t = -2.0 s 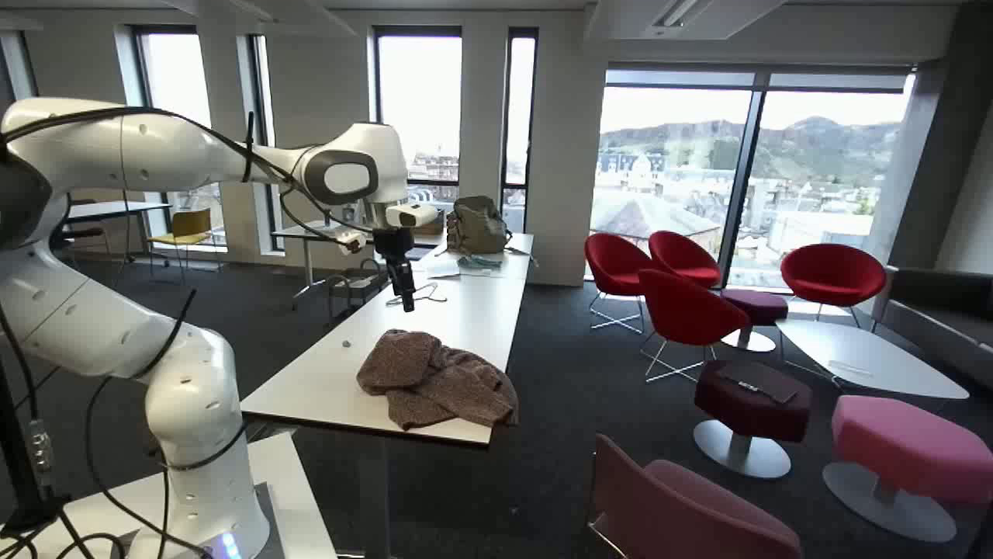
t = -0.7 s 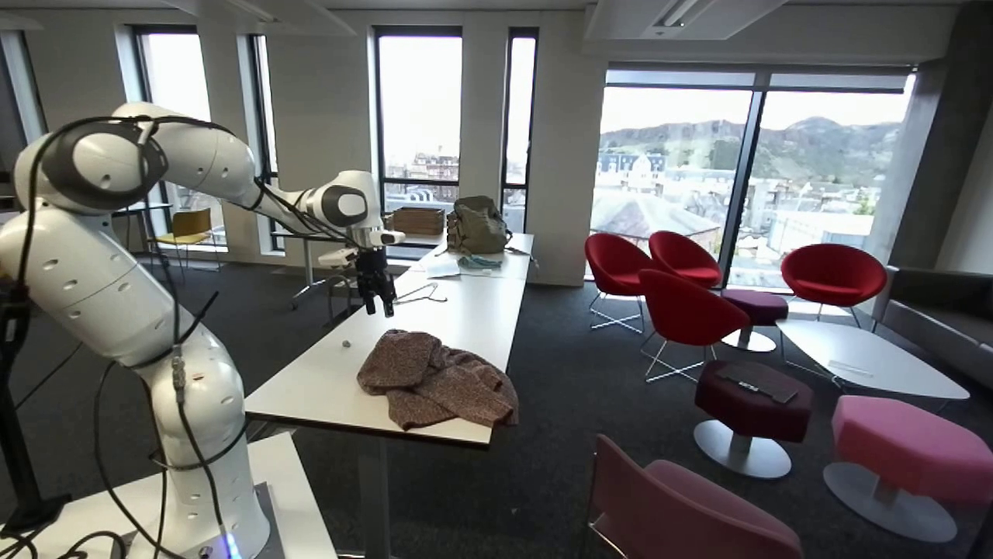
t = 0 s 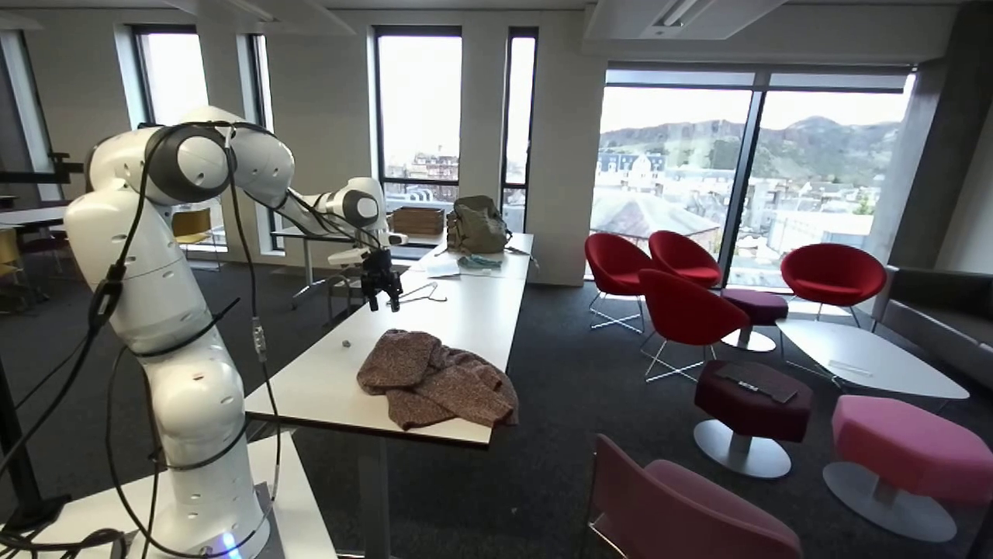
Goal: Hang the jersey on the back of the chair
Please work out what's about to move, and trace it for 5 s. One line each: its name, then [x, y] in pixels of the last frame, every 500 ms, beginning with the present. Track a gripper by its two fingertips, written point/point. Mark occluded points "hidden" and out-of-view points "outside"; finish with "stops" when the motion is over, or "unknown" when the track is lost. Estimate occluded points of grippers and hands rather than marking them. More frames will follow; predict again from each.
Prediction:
gripper: [397, 312]/[377, 311] [395, 328]/[372, 332] [396, 330]/[371, 339] [391, 333]/[366, 341] [384, 344]/[359, 353] [380, 347]/[356, 357] [380, 343]/[357, 353] [381, 352]/[359, 362] [388, 357]/[366, 368] [387, 361]/[373, 369] [384, 365]/[380, 368]

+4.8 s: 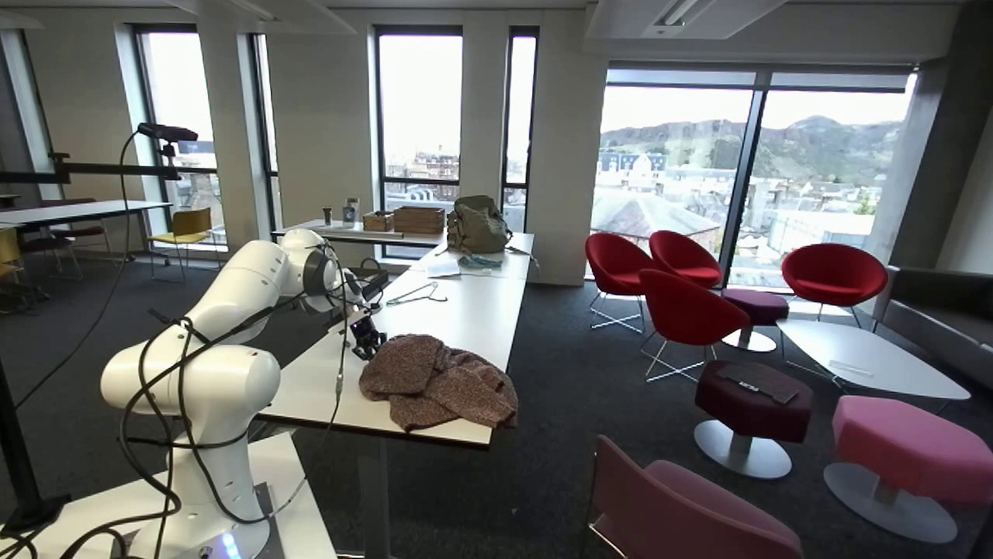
brown knitted jersey: [436, 382] [434, 378] [430, 371] [422, 361] [419, 356] [419, 359] [419, 362] [429, 366] [439, 371] [447, 392] [445, 404]
gripper: [385, 365]/[378, 368] [382, 360]/[379, 361] [375, 310]/[372, 311] [373, 279]/[371, 279] [376, 264]/[373, 265] [377, 277]/[373, 277] [374, 283]/[371, 283] [414, 282]/[411, 282] [431, 293]/[429, 293] [431, 275]/[430, 274] [433, 284]/[432, 283]

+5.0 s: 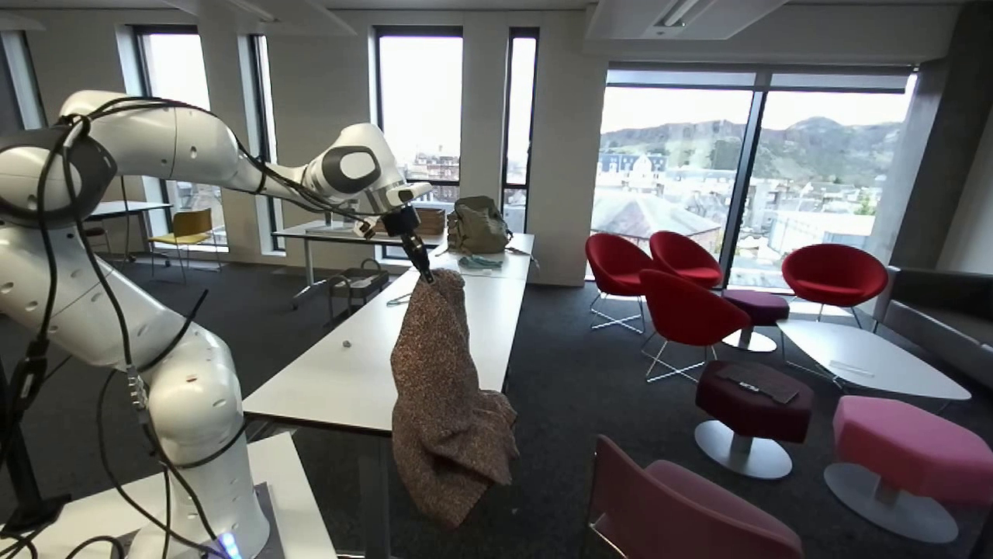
brown knitted jersey: [445, 404] [466, 417] [487, 434] [503, 460] [516, 443] [521, 437] [523, 456] [536, 463] [562, 452] [581, 464] [591, 450]
gripper: [433, 284]/[432, 283] [466, 315]/[465, 313] [495, 330]/[495, 329] [513, 334]/[514, 333] [532, 304]/[532, 303] [536, 305]/[535, 303] [536, 312]/[536, 311] [553, 324]/[553, 322] [575, 328]/[575, 327] [593, 319]/[593, 318] [599, 311]/[598, 309]

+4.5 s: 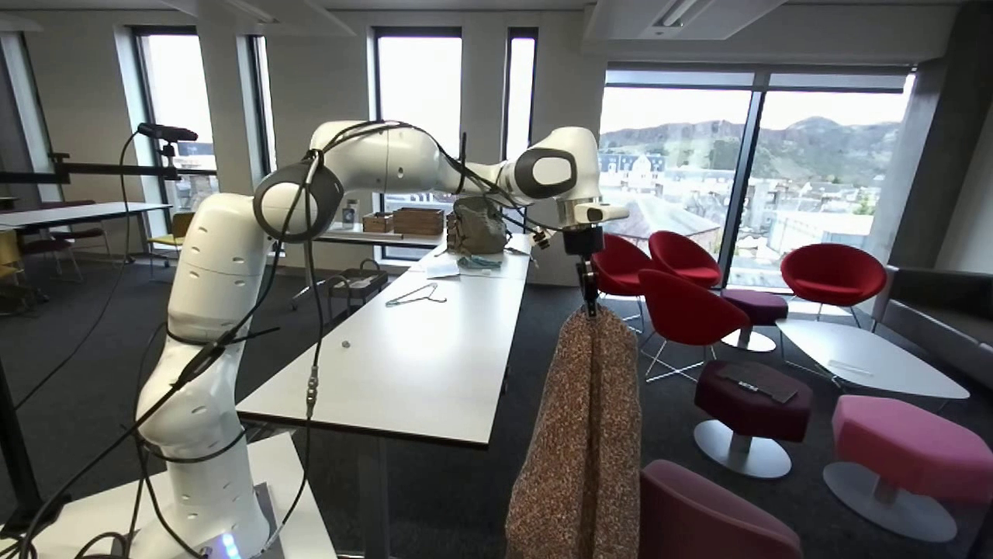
brown knitted jersey: [582, 464] [591, 449] [601, 433] [602, 411] [574, 360] [555, 324] [577, 342] [600, 361] [614, 376] [618, 385] [621, 395]
gripper: [594, 318]/[593, 317] [601, 309]/[600, 308] [627, 284]/[625, 282] [609, 243]/[607, 242] [568, 223]/[565, 222] [580, 209]/[578, 208] [613, 200]/[610, 199] [625, 213]/[622, 212] [638, 239]/[635, 238] [644, 248]/[641, 247] [649, 267]/[646, 266]

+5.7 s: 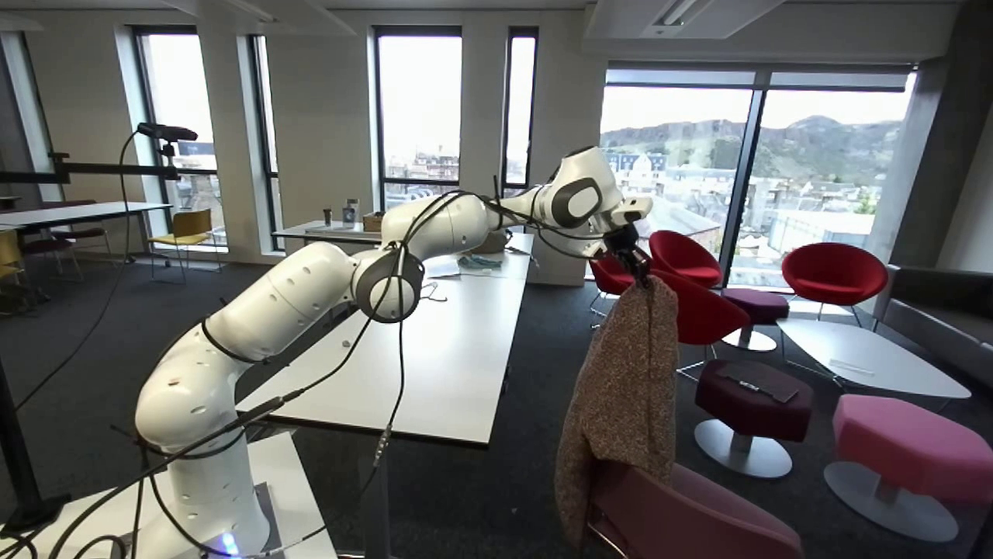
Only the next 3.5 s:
brown knitted jersey: [621, 407] [627, 410] [635, 415] [632, 414] [623, 418] [601, 441] [594, 478] [608, 499]
gripper: [647, 288]/[644, 287] [665, 302]/[662, 299] [671, 308]/[668, 306] [668, 310]/[665, 307] [649, 316]/[646, 314] [593, 326]/[590, 323] [590, 335]/[582, 328] [598, 323]/[577, 308]

